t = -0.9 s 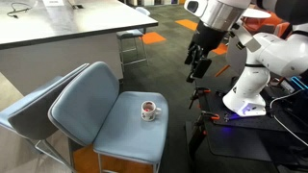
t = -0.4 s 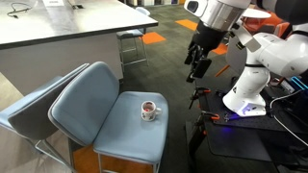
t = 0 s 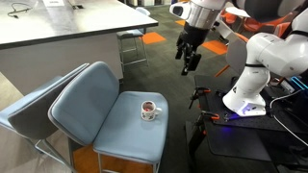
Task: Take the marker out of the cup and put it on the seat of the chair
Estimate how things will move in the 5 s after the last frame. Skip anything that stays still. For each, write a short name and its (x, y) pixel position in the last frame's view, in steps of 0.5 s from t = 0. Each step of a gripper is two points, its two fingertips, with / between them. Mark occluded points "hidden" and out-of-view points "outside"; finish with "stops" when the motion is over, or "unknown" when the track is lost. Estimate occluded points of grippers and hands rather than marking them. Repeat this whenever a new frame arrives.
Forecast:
gripper: (177, 59)/(183, 74) (160, 71)/(169, 82) (146, 89)/(157, 98) (143, 96)/(155, 103) (144, 105)/(155, 110) (143, 101)/(152, 105) (142, 102)/(149, 105) (141, 105)/(148, 108) (142, 106)/(148, 109) (142, 104)/(148, 107) (142, 102)/(149, 105)

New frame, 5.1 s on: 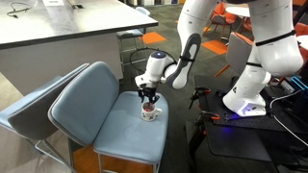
red and white marker: (148, 112) (148, 112) (148, 112) (147, 112) (147, 111) (144, 111) (138, 111) (133, 111) (124, 119) (118, 134) (103, 126)
gripper: (142, 102)/(149, 105) (144, 103)/(150, 106) (145, 105)/(151, 108) (145, 108)/(149, 110) (145, 110)/(147, 111) (143, 108)/(146, 109) (144, 106)/(147, 107) (132, 107)/(135, 108) (121, 120)/(124, 121) (119, 122)/(125, 125) (110, 117)/(116, 125)

